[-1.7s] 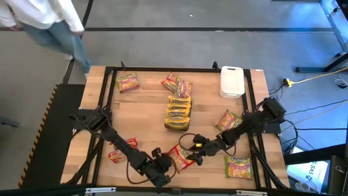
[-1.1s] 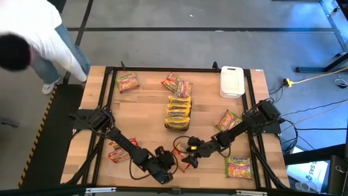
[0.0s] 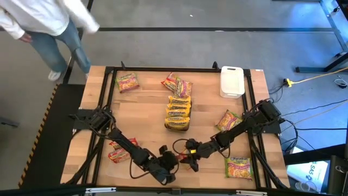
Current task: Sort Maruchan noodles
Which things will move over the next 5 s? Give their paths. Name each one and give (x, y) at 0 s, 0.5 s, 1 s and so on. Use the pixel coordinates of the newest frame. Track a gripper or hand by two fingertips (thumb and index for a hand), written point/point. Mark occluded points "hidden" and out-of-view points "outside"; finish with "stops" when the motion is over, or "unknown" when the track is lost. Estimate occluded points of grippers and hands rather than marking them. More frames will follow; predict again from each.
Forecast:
red Maruchan noodle packet: (184, 158) (189, 166) (190, 168) (190, 168) (189, 165) (189, 165) (191, 166) (195, 169) (198, 172) (200, 169) (200, 168)
hand on the right: (88, 32)/(91, 34) (41, 39)/(45, 43) (22, 21)/(25, 23) (14, 9)/(18, 11) outside outside (52, 11)/(55, 14) (53, 13)/(57, 15) (53, 13)/(57, 15) outside outside
robot's left gripper: (179, 163)/(179, 163) (177, 171)/(177, 171) (183, 164)/(185, 170) (186, 163)/(189, 171) (186, 164)/(188, 172) (186, 165)/(187, 169) (186, 165)/(187, 169) (186, 166)/(187, 170) (191, 167)/(191, 172) (192, 166)/(192, 171) (193, 164)/(193, 170)
robot's right gripper: (180, 163)/(181, 158) (187, 172)/(187, 168) (188, 173)/(188, 170) (188, 173)/(187, 170) (184, 172)/(183, 169) (185, 173)/(184, 169) (193, 173)/(192, 165) (213, 168)/(212, 159) (213, 172)/(214, 163) (206, 176)/(207, 161) (202, 174)/(203, 158)

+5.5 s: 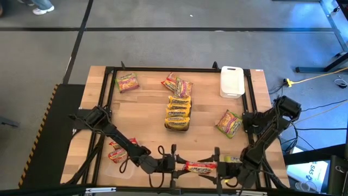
red Maruchan noodle packet: (200, 167) (200, 167) (200, 166) (200, 165) (198, 160) (194, 159) (186, 159) (174, 160) (145, 162) (128, 163) (121, 161)
robot's left gripper: (193, 164)/(193, 169) (192, 160)/(192, 170) (196, 160)/(195, 172) (199, 156)/(200, 166) (195, 152)/(196, 162) (191, 152)/(191, 161) (189, 155)/(190, 160) (170, 156)/(171, 161) (142, 161)/(143, 166) (119, 160)/(121, 164) (123, 159)/(125, 163)
robot's right gripper: (198, 175)/(198, 163) (198, 170)/(198, 166) (198, 170)/(198, 165) (197, 169)/(197, 164) (192, 164)/(192, 160) (191, 162)/(191, 158) (191, 165)/(191, 157) (203, 177)/(201, 165) (203, 175)/(202, 164) stops

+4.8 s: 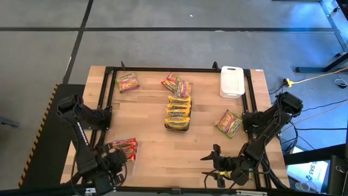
red Maruchan noodle packet: (172, 83) (172, 83) (172, 83) (172, 83) (172, 83) (172, 83) (172, 83) (172, 83) (172, 83) (159, 93) (150, 110)
robot's left gripper: (121, 159)/(123, 164) (124, 157)/(126, 162) (121, 157)/(124, 164) (141, 149)/(145, 156) (165, 152)/(167, 160) (173, 133)/(175, 140) (170, 92)/(174, 97) (169, 76)/(172, 80) (172, 80)/(173, 80) (152, 88)/(153, 88) (148, 114)/(149, 115)
robot's right gripper: (202, 173)/(201, 162) (201, 172)/(201, 161) (201, 173)/(200, 162) (201, 173)/(200, 162) (201, 149)/(203, 141) (200, 121)/(201, 117) (202, 124)/(202, 123) stops

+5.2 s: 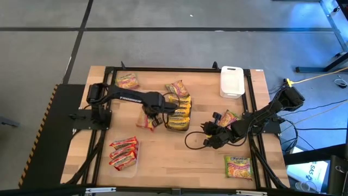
red Maruchan noodle packet: (148, 119) (148, 122) (155, 137) (153, 138) (157, 141) (168, 147) (179, 153) (185, 156) stops
robot's left gripper: (148, 113)/(149, 114) (144, 116)/(145, 117) (153, 132)/(153, 133) (159, 137)/(159, 137) (156, 138)/(156, 138) (179, 157)/(179, 157) (188, 159)/(188, 159) (184, 160)/(184, 160) (178, 160)/(178, 160) (178, 163)/(178, 163) (169, 164)/(169, 164)
robot's right gripper: (200, 126)/(201, 125) (200, 127)/(201, 126) (199, 127)/(199, 127) (199, 128)/(199, 128) (197, 131)/(198, 130) (195, 150)/(195, 149) (196, 162)/(196, 161) (196, 170)/(195, 162) (193, 162)/(194, 152) (198, 158)/(201, 151) (191, 160)/(195, 156)

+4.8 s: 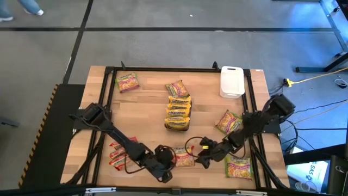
red Maruchan noodle packet: (183, 156) (182, 156) (183, 155) (183, 155) (184, 159) (185, 163) (186, 165) (186, 166) (185, 166) (184, 165) (160, 166)
robot's left gripper: (175, 165)/(175, 165) (170, 159)/(170, 159) (177, 159)/(177, 159) (179, 159)/(179, 159) (173, 165)/(173, 165) (180, 166)/(180, 166) (186, 156)/(187, 164) (183, 159)/(184, 168) (182, 161)/(183, 170) (181, 166)/(181, 170) (165, 162)/(165, 166)
robot's right gripper: (195, 161)/(198, 156) (190, 158)/(193, 154) (186, 155)/(190, 151) (185, 155)/(187, 151) (185, 156)/(186, 154) (188, 164)/(188, 161) (190, 166)/(190, 163) (190, 169)/(189, 165) (183, 166)/(183, 162) (183, 169)/(182, 161) (202, 171)/(200, 161)

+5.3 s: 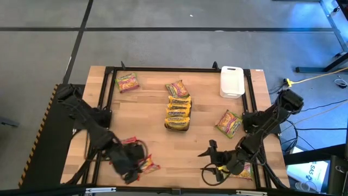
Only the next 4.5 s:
red Maruchan noodle packet: (145, 166) (127, 164) (121, 164) (123, 165) (123, 165) (123, 166) (123, 167) stops
robot's left gripper: (143, 167)/(143, 171) (119, 163)/(120, 168) (119, 166)/(120, 170) (121, 166)/(122, 171) (121, 166)/(122, 172) (121, 167)/(122, 172) (120, 166)/(122, 175) (131, 178)/(131, 188) (124, 178)/(125, 188) (119, 171)/(121, 180)

